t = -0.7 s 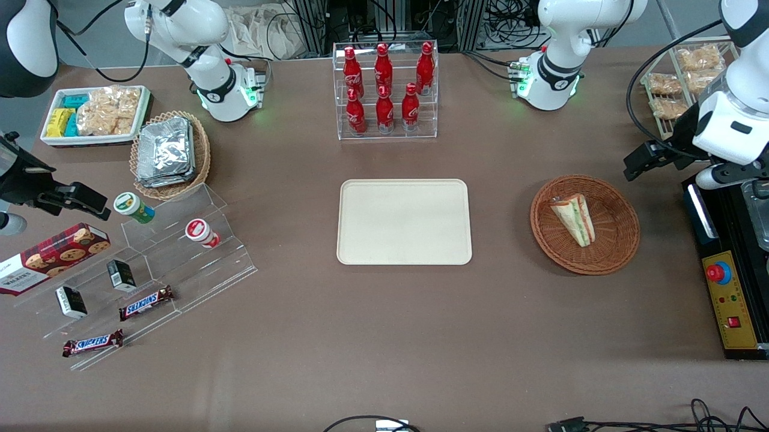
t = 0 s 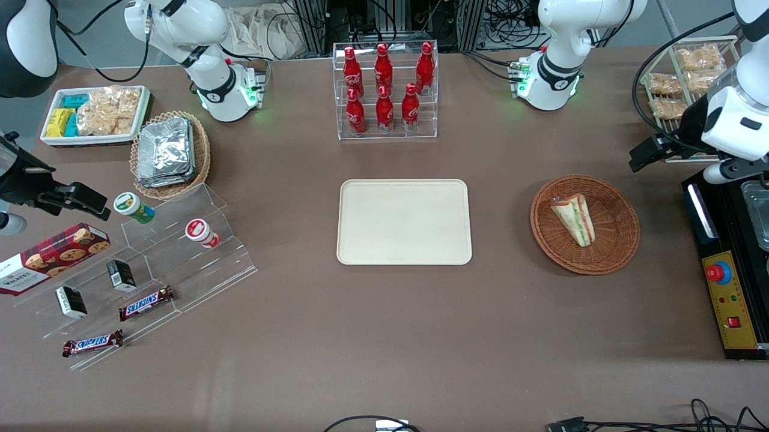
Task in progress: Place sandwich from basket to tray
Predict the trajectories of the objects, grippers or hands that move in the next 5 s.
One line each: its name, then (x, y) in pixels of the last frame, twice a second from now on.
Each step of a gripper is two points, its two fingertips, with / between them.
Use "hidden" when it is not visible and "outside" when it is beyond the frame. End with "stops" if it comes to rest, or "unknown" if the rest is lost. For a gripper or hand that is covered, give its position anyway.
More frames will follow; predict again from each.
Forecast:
wrapped triangular sandwich: (574, 218) (574, 218) (574, 218) (574, 218) (574, 218) (574, 218) (585, 209) (606, 188) (554, 198) (502, 207) (461, 219)
gripper: (633, 168)/(678, 155) (637, 166)/(681, 152) (631, 180)/(666, 164) (587, 200)/(615, 183) (559, 217)/(584, 202) (560, 216)/(577, 206) (573, 206)/(579, 202) (612, 173)/(618, 170) (603, 153)/(611, 151) (485, 168)/(492, 166) (445, 204)/(453, 203)

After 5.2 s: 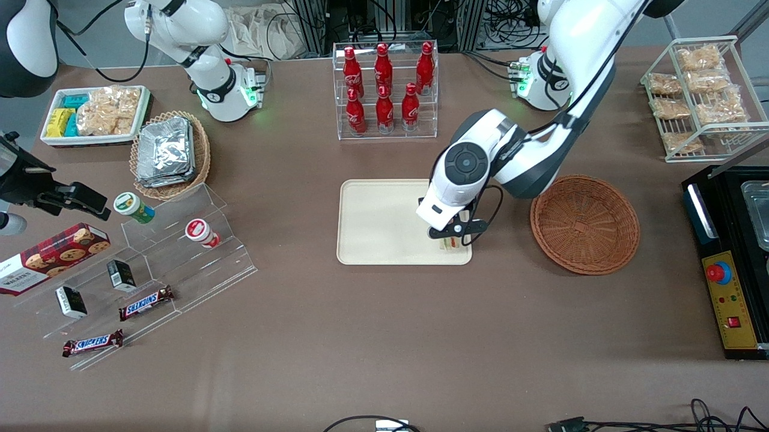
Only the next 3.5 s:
gripper: (440, 209)/(447, 208) (440, 217)/(447, 216) (434, 218)/(452, 216) (437, 213)/(472, 207) (510, 202)/(554, 191) (639, 203)/(688, 189) (628, 182)/(675, 169) (657, 179)/(701, 166)

